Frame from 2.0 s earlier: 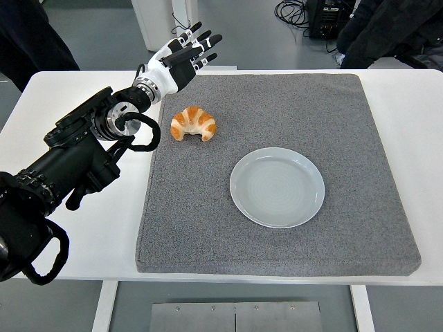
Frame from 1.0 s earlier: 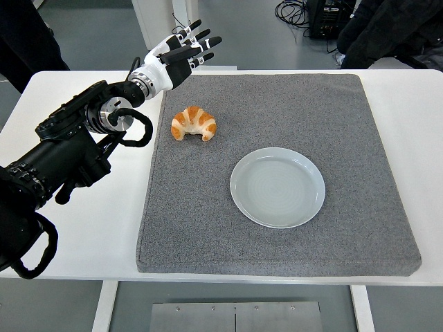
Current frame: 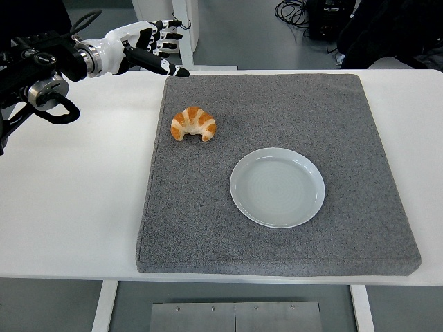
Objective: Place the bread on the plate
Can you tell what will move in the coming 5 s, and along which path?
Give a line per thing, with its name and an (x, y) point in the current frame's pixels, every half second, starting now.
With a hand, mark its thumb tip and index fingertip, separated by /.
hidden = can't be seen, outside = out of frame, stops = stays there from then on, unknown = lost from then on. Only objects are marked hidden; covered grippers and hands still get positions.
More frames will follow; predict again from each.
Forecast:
croissant: (193, 123) (193, 123) (193, 123) (193, 123) (193, 123) (193, 123) (193, 123) (193, 123) (203, 114) (200, 51) (201, 12)
black and white robot hand: (188, 74)/(181, 23) (171, 110)/(181, 51) (175, 126)/(188, 69) (187, 134)/(202, 78) (195, 134)/(210, 80) (201, 137)/(213, 84) (201, 138)/(211, 86) (200, 136)/(209, 113) (209, 127)/(219, 105) (205, 66)/(219, 42) (206, 28)/(222, 1)

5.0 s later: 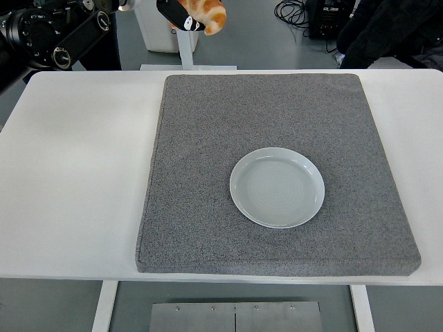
croissant: (199, 12) (252, 16) (297, 39) (313, 90) (305, 149) (290, 181) (276, 193) (262, 189) stops
black and white robot hand: (204, 28)/(220, 1) (255, 33)/(275, 5) (298, 57)/(323, 29) (310, 107)/(339, 85) (299, 163)/(330, 149) (285, 191)/(314, 180) (270, 204)/(302, 191) (258, 201)/(297, 181) (247, 197)/(303, 154) (281, 133)/(316, 63) (275, 80)/(275, 19)

